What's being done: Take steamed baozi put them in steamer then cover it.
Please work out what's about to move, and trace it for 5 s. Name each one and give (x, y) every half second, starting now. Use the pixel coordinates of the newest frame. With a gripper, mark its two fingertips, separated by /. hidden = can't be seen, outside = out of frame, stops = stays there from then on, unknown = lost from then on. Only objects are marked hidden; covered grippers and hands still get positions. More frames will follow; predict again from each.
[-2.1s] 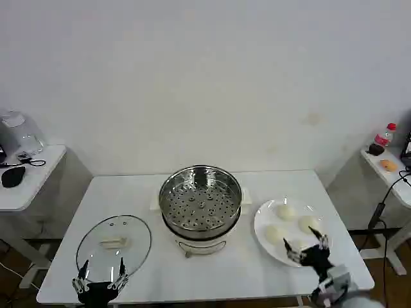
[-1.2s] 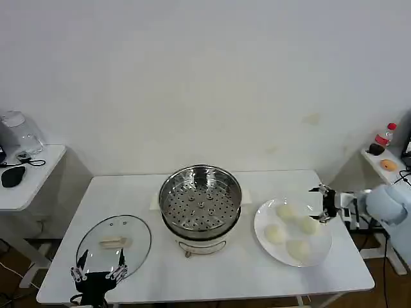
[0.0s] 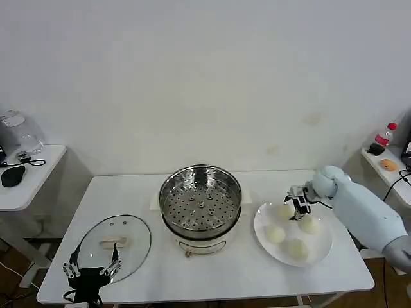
white steamed baozi: (286, 212) (286, 209) (277, 180) (233, 163) (209, 176) (200, 183) (198, 185) stops
robot's left gripper: (84, 242)/(115, 240) (84, 242)/(115, 240) (83, 241)/(115, 239) (82, 241)/(113, 239) (78, 237)/(110, 234) (78, 237)/(110, 234) (79, 236)/(111, 233) (84, 235)/(115, 232) (97, 231)/(128, 230) (103, 230)/(133, 231) (98, 231)/(128, 232)
robot's right gripper: (287, 220)/(283, 206) (286, 216)/(282, 204) (271, 181)/(267, 168) (228, 168)/(221, 155) (209, 188)/(198, 178) (204, 190)/(192, 183) (206, 192)/(188, 183) (217, 177)/(200, 163) (274, 191)/(263, 171) (293, 228)/(285, 207) (290, 246)/(283, 226)

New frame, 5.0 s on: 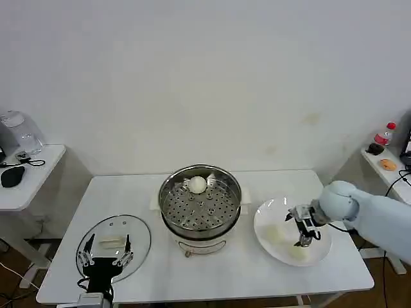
white steamed baozi: (275, 234) (275, 234) (275, 222) (275, 203) (251, 182) (205, 178) (183, 195) (179, 200) stops
robot's left gripper: (98, 231)/(128, 232) (98, 231)/(127, 232) (98, 232)/(127, 232) (98, 229)/(128, 230) (94, 224)/(125, 224) (81, 220)/(113, 219) (74, 220)/(107, 219) (74, 220)/(107, 219) (75, 219)/(107, 218) (82, 218)/(114, 218) (87, 221)/(119, 221)
robot's right gripper: (290, 246)/(283, 226) (278, 247)/(272, 228) (277, 244)/(272, 228) (279, 219)/(274, 202) (249, 181)/(246, 163) (199, 194)/(196, 176) (182, 208)/(179, 191) (178, 214)/(175, 194) (184, 205)/(181, 185) (243, 193)/(237, 171) (293, 226)/(286, 204)

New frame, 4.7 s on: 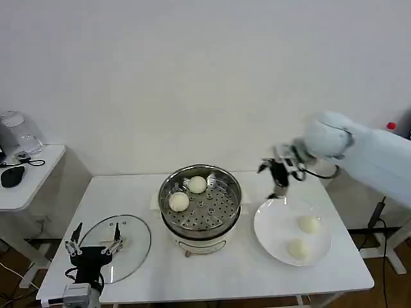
white steamed baozi: (298, 250) (298, 250) (298, 250) (298, 250) (298, 249) (299, 244) (291, 212) (261, 173) (215, 180) (211, 192) (207, 205)
robot's left gripper: (86, 220)/(117, 220) (87, 223)/(118, 223) (87, 224)/(118, 224) (87, 225)/(118, 225) (88, 225)/(118, 224) (88, 224)/(118, 224) (86, 222)/(117, 222) (83, 221)/(114, 221) (76, 222)/(108, 221) stops
robot's right gripper: (268, 203)/(261, 180) (303, 242)/(295, 220) (310, 262)/(301, 239) (305, 264)/(297, 243) (302, 261)/(296, 244) (300, 254)/(295, 239) (294, 221)/(290, 206) (261, 180)/(257, 165) (218, 191)/(210, 177) (203, 213)/(192, 201) (208, 221)/(196, 211)

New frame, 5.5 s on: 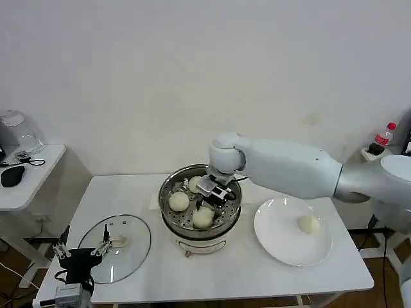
white steamed baozi: (309, 224) (309, 224) (309, 224) (309, 224) (309, 224) (309, 224) (309, 224) (304, 209) (300, 194) (254, 171) (223, 176)
robot's left gripper: (74, 223)/(106, 221) (76, 221)/(108, 220) (80, 215)/(112, 216) (87, 217)/(118, 218) (84, 220)/(115, 221) (83, 222)/(114, 223) (84, 223)/(114, 223) (83, 223)/(114, 223) (83, 221)/(114, 222) (81, 217)/(112, 218) (76, 217)/(108, 217)
robot's right gripper: (213, 227)/(195, 213) (212, 211)/(195, 194) (257, 187)/(248, 167) (302, 208)/(295, 188) (314, 230)/(307, 210) (310, 233)/(304, 214) (308, 234)/(303, 216) (309, 232)/(305, 217) (299, 205)/(294, 191) (251, 174)/(247, 158) (215, 188)/(213, 172)

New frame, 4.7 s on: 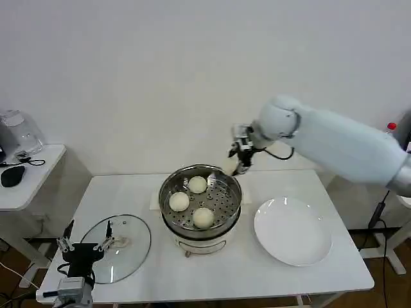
white steamed baozi: (232, 166) (216, 183) (220, 193) stops
robot's left gripper: (78, 217)/(110, 218) (77, 217)/(108, 217) (77, 217)/(108, 217) (76, 218)/(107, 218) (77, 218)/(108, 218) (77, 218)/(108, 218) (74, 227)/(104, 232) (95, 238)/(111, 251) (109, 235)/(117, 250) (108, 230)/(114, 245) (107, 221)/(113, 236)
robot's right gripper: (229, 177)/(226, 160) (217, 195)/(215, 179) (217, 204)/(215, 188) (217, 207)/(214, 187) (215, 189)/(215, 169) (218, 164)/(228, 143) (271, 164)/(293, 153) (306, 201)/(331, 196) (317, 217)/(343, 213) (319, 226)/(345, 222) (317, 232)/(344, 228)

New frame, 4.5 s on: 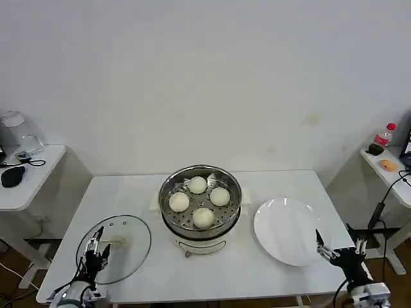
glass lid with cream handle: (114, 249) (112, 248) (111, 248) (108, 243) (99, 222) (101, 204) (145, 196) (181, 194) (198, 196) stops
robot's left gripper: (108, 230)/(114, 245) (107, 221)/(113, 236) (113, 226)/(113, 226) (112, 225)/(112, 225) (88, 209)/(88, 209) (93, 180)/(93, 180) (141, 171)/(141, 171) (181, 169)/(181, 169) (199, 171)/(199, 171) (203, 174)/(203, 174) (201, 175)/(201, 175)
robot's right gripper: (319, 226)/(345, 222) (317, 232)/(344, 228) (316, 233)/(342, 230) (314, 233)/(340, 229) (310, 233)/(335, 228) (304, 235)/(329, 229) (301, 239)/(325, 233) (295, 240)/(319, 234) (294, 243)/(318, 236) stops

